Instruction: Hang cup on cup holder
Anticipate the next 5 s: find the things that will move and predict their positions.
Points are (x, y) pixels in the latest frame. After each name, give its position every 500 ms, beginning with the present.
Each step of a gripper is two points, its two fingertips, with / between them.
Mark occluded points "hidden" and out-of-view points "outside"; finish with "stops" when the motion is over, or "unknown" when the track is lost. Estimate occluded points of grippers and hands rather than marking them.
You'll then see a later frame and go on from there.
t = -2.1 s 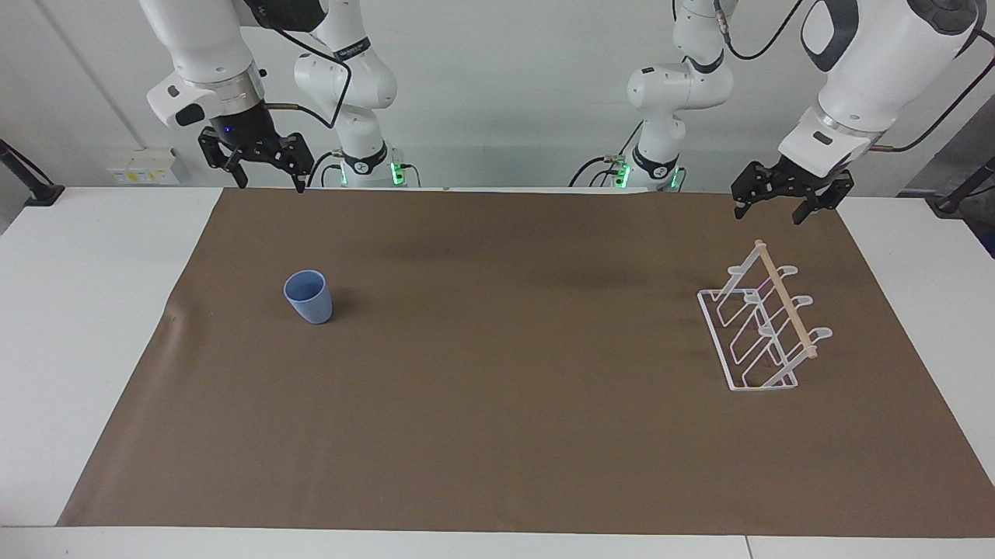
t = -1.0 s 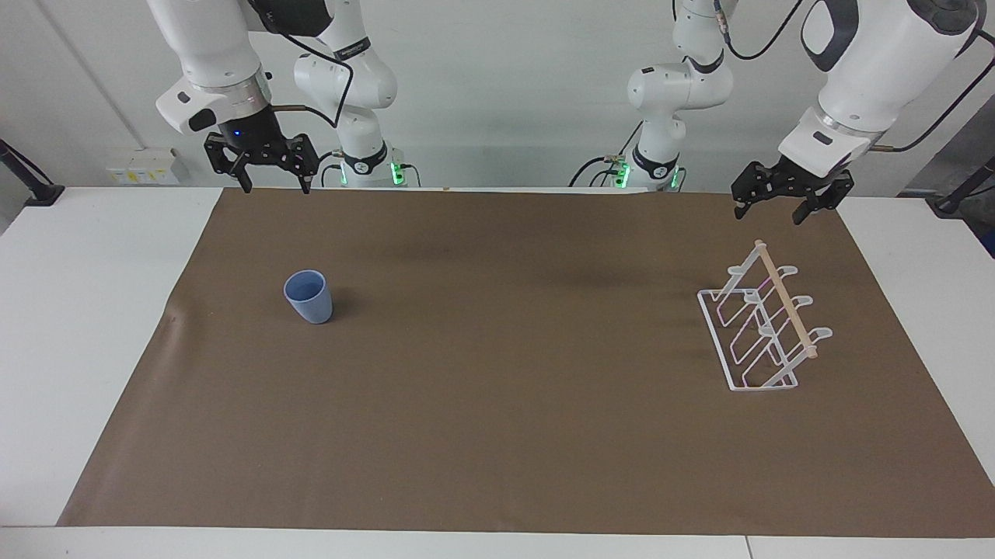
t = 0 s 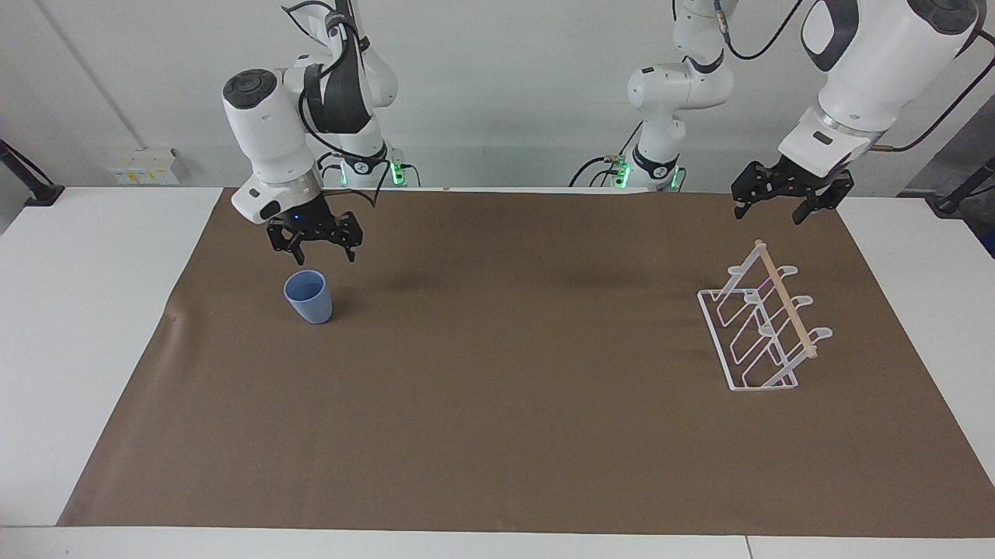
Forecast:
blue plastic cup: (308, 297) (308, 297) (308, 297) (316, 300) (317, 300) (329, 290) (404, 248) (502, 193) (587, 156) (612, 148) (610, 150)
robot's left gripper: (742, 214)/(796, 218) (742, 214)/(796, 218) (742, 214)/(796, 218) (742, 214)/(796, 218) (742, 214)/(796, 218) (742, 214)/(796, 218) (742, 214)/(796, 218) (742, 214)/(796, 218) (742, 214)/(796, 218) (738, 213)/(792, 217) (714, 211)/(753, 203)
robot's right gripper: (304, 262)/(351, 259) (310, 291)/(355, 285) (316, 300)/(359, 295) (333, 302)/(347, 300) (337, 296)/(341, 295) (357, 264)/(362, 263) (451, 222)/(454, 220) (518, 172)/(520, 168) (579, 132)/(581, 127) (609, 126)/(611, 121) (608, 127)/(609, 122)

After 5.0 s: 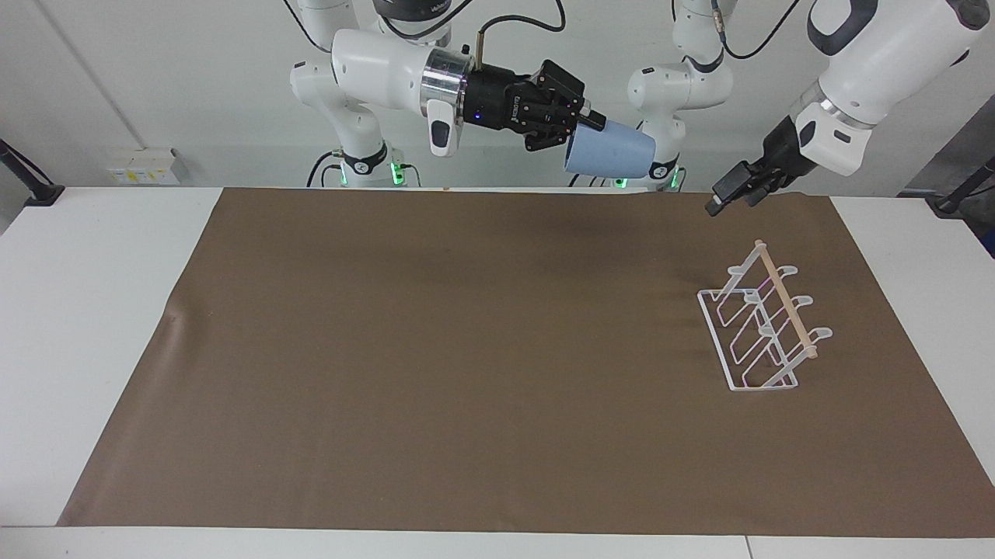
blue plastic cup: (609, 151) (609, 151) (609, 151) (609, 151) (613, 154) (613, 154) (613, 154) (613, 155) (613, 155) (621, 162) (651, 182)
robot's left gripper: (714, 211)/(750, 202) (741, 220)/(733, 193) (730, 208)/(707, 173) (684, 177)/(667, 144) (651, 158)/(638, 128) (642, 176)/(626, 145) (635, 174)/(622, 145) (629, 172)/(621, 153) (626, 172)/(620, 153) (637, 181)/(631, 162) (667, 194)/(662, 177)
robot's right gripper: (608, 127)/(609, 122) (607, 127)/(609, 122) (607, 128)/(609, 123) (607, 128)/(609, 123) (611, 131)/(613, 126) (612, 131)/(613, 126) (612, 131)/(613, 126) (612, 132)/(614, 127) (606, 142)/(611, 129) (595, 155)/(614, 109) (574, 182)/(608, 130)

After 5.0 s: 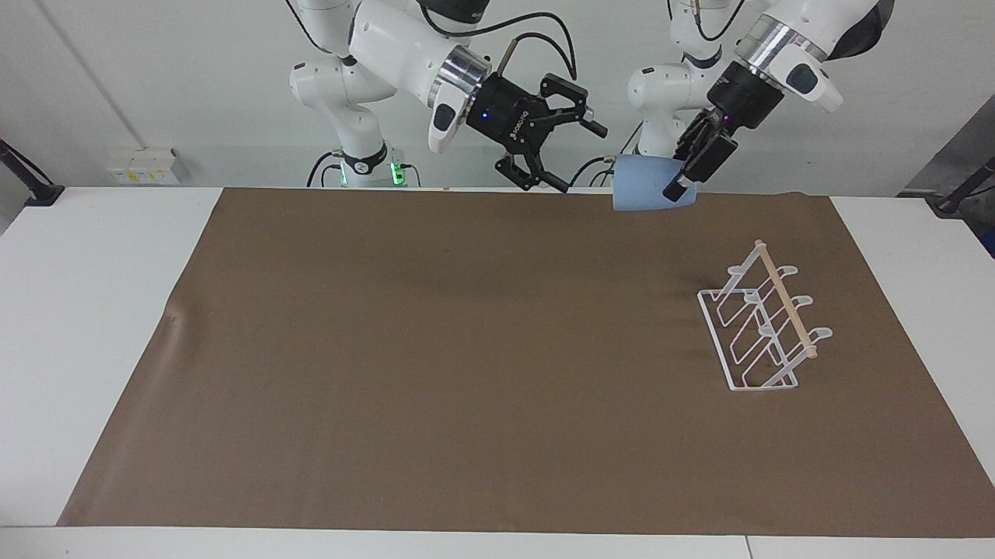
blue plastic cup: (653, 183) (698, 211) (756, 247) (791, 279) (803, 306) (799, 322) (789, 326) (768, 336) (752, 346) stops
robot's left gripper: (670, 196)/(666, 179) (711, 220)/(719, 203) (757, 258)/(777, 241) (809, 287)/(833, 268) (806, 316)/(831, 298) (801, 334)/(826, 315) (790, 336)/(816, 318) (778, 338)/(804, 320) (777, 338)/(806, 317) (790, 330)/(824, 304) (761, 306)/(806, 289)
robot's right gripper: (572, 185)/(607, 134) (527, 226)/(572, 183) (474, 222)/(516, 186) (383, 217)/(432, 190) (286, 215)/(345, 201) (252, 200)/(312, 195) (265, 193)/(323, 192) (259, 193)/(316, 192) stops

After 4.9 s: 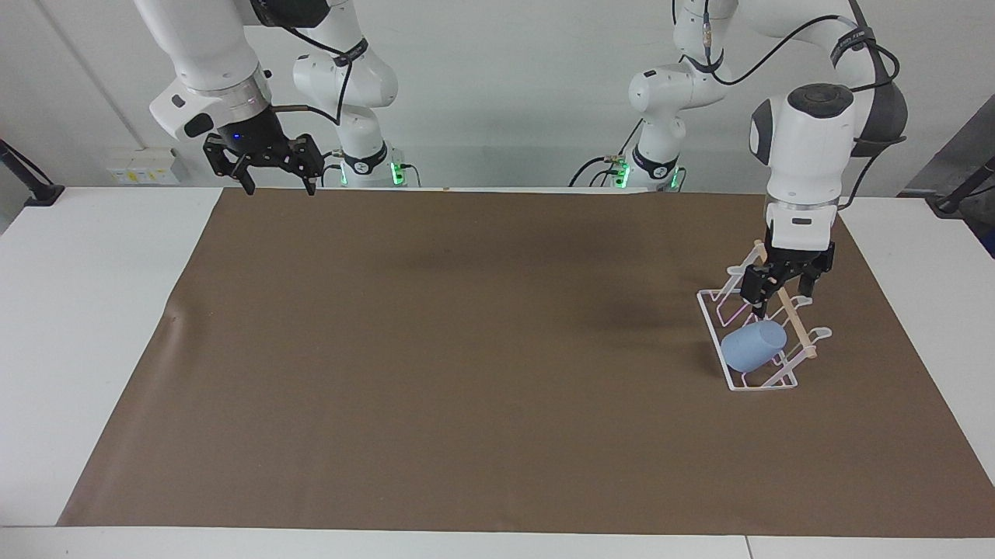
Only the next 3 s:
robot's left gripper: (764, 315)/(807, 295) (760, 263)/(815, 257) (721, 241)/(773, 241) (729, 237)/(781, 236) (732, 232)/(784, 231) (725, 221)/(779, 221) (731, 219)/(785, 221)

